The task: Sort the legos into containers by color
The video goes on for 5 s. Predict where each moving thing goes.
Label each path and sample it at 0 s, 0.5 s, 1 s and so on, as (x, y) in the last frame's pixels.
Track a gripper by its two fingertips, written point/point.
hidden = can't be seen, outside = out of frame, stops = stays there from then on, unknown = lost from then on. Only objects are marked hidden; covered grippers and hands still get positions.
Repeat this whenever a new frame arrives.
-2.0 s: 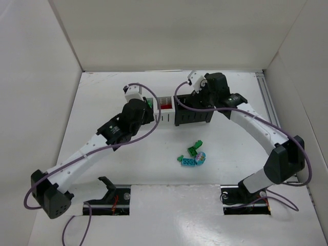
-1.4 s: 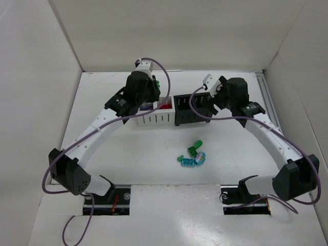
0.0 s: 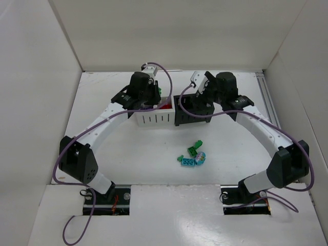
green lego brick: (159, 91) hidden hidden hidden hidden hidden hidden hidden (202, 88) (206, 92) hidden
robot's left gripper: (157, 98)/(160, 98) (147, 101)/(150, 101) (146, 101)/(148, 101) (145, 102)/(148, 102) (146, 104)/(149, 103) (148, 104)/(151, 104) (155, 104)/(157, 104) (183, 94)/(186, 94) (199, 95)/(202, 95) (201, 98)/(206, 100) (194, 102)/(206, 107)
robot's right gripper: (195, 99)/(204, 83) (190, 100)/(199, 84) (192, 100)/(202, 84) (193, 100)/(203, 84) (195, 102)/(205, 87) (197, 104)/(208, 90) (201, 103)/(213, 88) (226, 103)/(243, 93) (232, 108)/(249, 99) (231, 109)/(248, 100) (226, 116)/(242, 105)

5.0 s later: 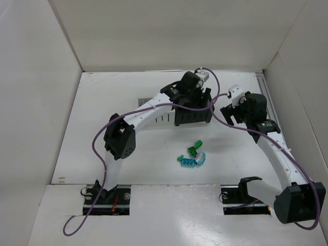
dark green square lego: (192, 151) (192, 151) (192, 151) (192, 151) (191, 146) (189, 142) (189, 140) hidden hidden hidden hidden
green oblong lego: (198, 145) (198, 145) hidden hidden hidden (182, 140) (182, 140) (182, 141) hidden (182, 139) (182, 138)
robot's left gripper: (194, 102)/(206, 107) (164, 107)/(183, 111) (150, 127)/(169, 130) (152, 132)/(170, 136) (156, 133)/(173, 137) (156, 133)/(173, 137) (156, 129)/(173, 133) stops
robot's right gripper: (226, 116)/(242, 105) (199, 142)/(210, 128) (191, 147)/(204, 138) (191, 149)/(207, 147) (188, 142)/(198, 142) (187, 138)/(193, 137) (185, 131)/(192, 129) (184, 141)/(196, 133) (185, 146)/(195, 134) (185, 141)/(191, 134) (188, 139)/(193, 132)

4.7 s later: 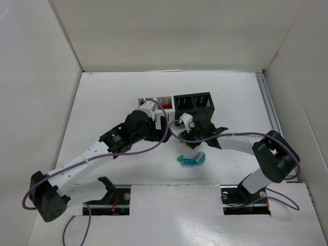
green oblong lego: (182, 139) (181, 137) (181, 138) hidden hidden hidden hidden hidden hidden hidden (202, 105)
robot's left gripper: (154, 130)/(171, 133) (154, 128)/(171, 131) (161, 135)/(178, 139) (173, 135)/(188, 139) (173, 135)/(184, 136) (181, 134)/(185, 135) (198, 106)/(202, 106) (209, 98)/(213, 99) (204, 98)/(214, 100) (188, 98)/(207, 102) (150, 118)/(169, 117)
robot's right gripper: (186, 143)/(191, 137) (193, 115)/(200, 108) (202, 102)/(208, 96) (205, 100)/(217, 89) (215, 109)/(228, 98) (221, 115)/(235, 104) (231, 122)/(248, 114) (231, 127)/(248, 119) (230, 128)/(247, 119) (219, 131)/(232, 117) (182, 164)/(181, 146)

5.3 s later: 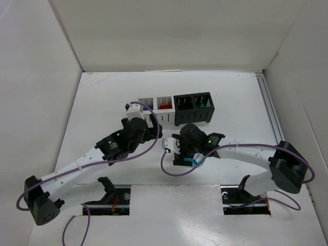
teal rectangular lego brick: (188, 162) (189, 162) (189, 163) (190, 164) (191, 164) (191, 164) (191, 164) (193, 165) (195, 166) (196, 167) hidden
robot's left gripper: (142, 129)/(161, 127) (136, 132)/(154, 129) (135, 133)/(153, 129) (135, 133)/(154, 129) (135, 133)/(154, 129) (145, 135)/(163, 135) (163, 145)/(180, 151) (181, 155)/(191, 170) (187, 155)/(195, 170) (189, 164)/(195, 177) (187, 157)/(190, 161)
robot's right gripper: (178, 163)/(177, 146) (177, 162)/(177, 146) (179, 160)/(180, 146) (181, 156)/(182, 151) (180, 146)/(181, 140) (204, 102)/(208, 97) (202, 106)/(212, 94) (209, 111)/(220, 98) (212, 115)/(222, 101) (214, 117)/(224, 104) (218, 120)/(230, 106)

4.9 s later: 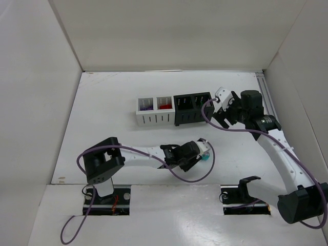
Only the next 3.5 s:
teal rounded lego with print: (205, 154) (203, 155) (203, 155) (203, 155) (204, 156) hidden (184, 94) (182, 103)
robot's left gripper: (188, 160)/(191, 165) (177, 116)/(182, 119) (182, 99)/(187, 101) (179, 101)/(190, 105) (156, 106)/(175, 110) (142, 120)/(161, 119) (135, 123)/(154, 119) (134, 125)/(152, 120)
robot's right gripper: (217, 119)/(228, 106) (221, 124)/(233, 111) (220, 131)/(231, 118) (211, 148)/(220, 134) (196, 161)/(206, 148) (200, 157)/(206, 152) (186, 113)/(192, 107) (182, 108)/(192, 95)

